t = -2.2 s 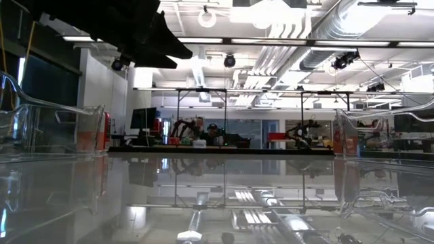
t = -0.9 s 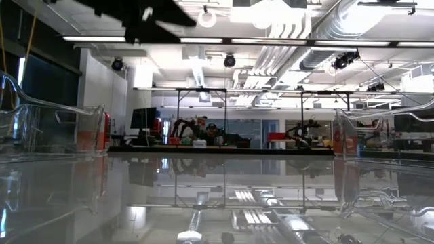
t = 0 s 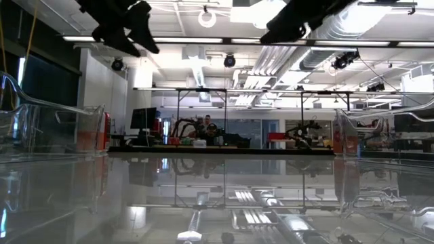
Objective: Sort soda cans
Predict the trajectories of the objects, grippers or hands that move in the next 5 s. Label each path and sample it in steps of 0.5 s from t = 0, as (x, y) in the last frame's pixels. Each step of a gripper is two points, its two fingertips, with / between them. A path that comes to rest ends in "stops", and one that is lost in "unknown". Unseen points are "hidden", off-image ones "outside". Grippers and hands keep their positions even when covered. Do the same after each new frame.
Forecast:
robot's left gripper: (140, 56)/(157, 53) (95, 74)/(117, 77) (99, 96)/(119, 99) (97, 112)/(117, 118) (97, 112)/(118, 118) (94, 104)/(115, 111) (90, 108)/(110, 118) (91, 112)/(111, 121) (95, 116)/(114, 124) (100, 109)/(118, 116) (98, 106)/(117, 113)
robot's right gripper: (267, 27)/(261, 42) (260, 40)/(254, 48) (266, 33)/(255, 47) (275, 23)/(258, 40) (283, 15)/(262, 36) (283, 14)/(262, 34) (285, 10)/(263, 33) (288, 7)/(264, 30) (287, 4)/(263, 28) outside/(262, 24) outside/(262, 25)

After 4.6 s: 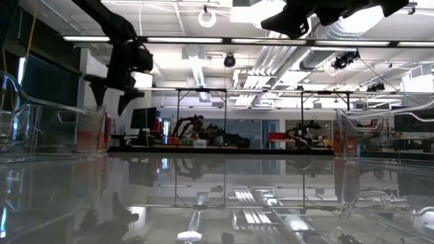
red soda can: (100, 132) (100, 132) (99, 132) (100, 132) (102, 132) (103, 132) (102, 132) (114, 117) (134, 91) (168, 63) (223, 51)
robot's left gripper: (99, 108)/(117, 115) (98, 105)/(117, 113) (88, 110)/(108, 121) (90, 116)/(110, 126) (95, 118)/(115, 127) (93, 118)/(113, 127) (94, 118)/(111, 126) (95, 112)/(112, 119) (113, 87)/(129, 90) (155, 54)/(168, 49) (211, 45)/(226, 25)
robot's right gripper: outside/(262, 24) outside/(262, 25) outside/(262, 25) outside/(263, 23) outside/(263, 23) outside/(262, 21) outside/(262, 21) outside/(262, 21) outside/(290, 2) outside/(355, 3) outside/(380, 2)

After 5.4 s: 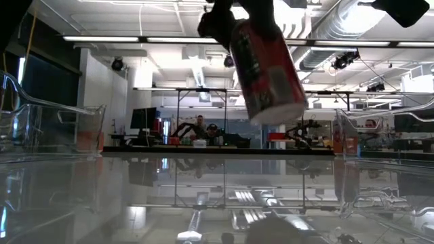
red soda can: (268, 72) (251, 111) (252, 115) (249, 115) (249, 115) (251, 93) (262, 3) hidden hidden hidden hidden
robot's left gripper: (247, 63)/(268, 42) (236, 94)/(254, 85) (235, 91)/(257, 76) (185, 21)/(199, 9) (125, 46)/(142, 40) (126, 50)/(142, 46) (140, 41)/(155, 34) (144, 39)/(159, 30) stops
robot's right gripper: outside/(375, 4) outside/(372, 5) outside/(367, 16) outside/(289, 30) (252, 49)/(238, 69) (242, 96)/(236, 105) outside outside outside outside outside

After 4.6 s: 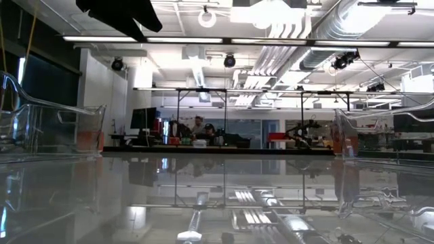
robot's left gripper: (144, 39)/(159, 30) (145, 39)/(160, 30) (145, 39)/(160, 30) (144, 39)/(160, 30) (143, 41)/(157, 32) (144, 35)/(160, 27) (157, 92)/(171, 101) (184, 86)/(196, 91) (187, 70)/(200, 72) (191, 68)/(204, 69) (191, 67)/(204, 69)
robot's right gripper: outside outside outside outside outside outside (328, 19)/(323, 31) (306, 78)/(317, 79) (329, 94)/(349, 93) (327, 122)/(345, 117) (328, 120)/(344, 115)

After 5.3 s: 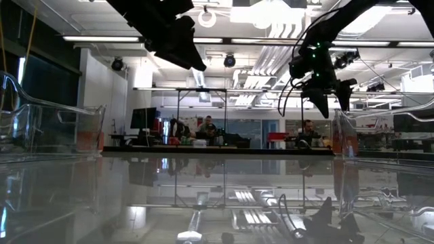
silver and orange soda can: (344, 136) (346, 136) (346, 136) (349, 136) (349, 136) (349, 136) (345, 136) (335, 136) (328, 138) (322, 140) (325, 143)
robot's right gripper: (329, 118)/(346, 112) (336, 127)/(354, 118) (334, 124)/(353, 116) (341, 118)/(359, 107) (342, 122)/(361, 111) (340, 123)/(360, 112) (337, 131)/(357, 121) (330, 140)/(350, 133) (332, 140)/(349, 133) (331, 139)/(346, 132) (338, 137)/(351, 129)

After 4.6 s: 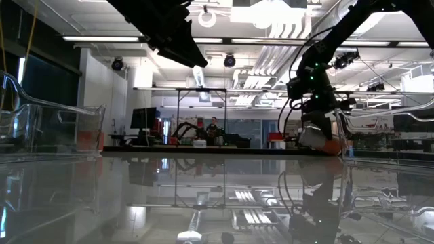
silver and orange soda can: (321, 140) (325, 144) (329, 144) (332, 145) (334, 145) (336, 145) (326, 142) (327, 144) (328, 145) (328, 145) (322, 144)
robot's right gripper: (331, 139)/(345, 132) (339, 135)/(352, 128) (319, 121)/(322, 121) (332, 137)/(325, 136) (336, 148)/(328, 146) (332, 148)/(325, 145) (323, 142)/(317, 140) (319, 137)/(313, 137) (326, 143)/(320, 143) (326, 147)/(320, 148) (321, 143)/(316, 145)

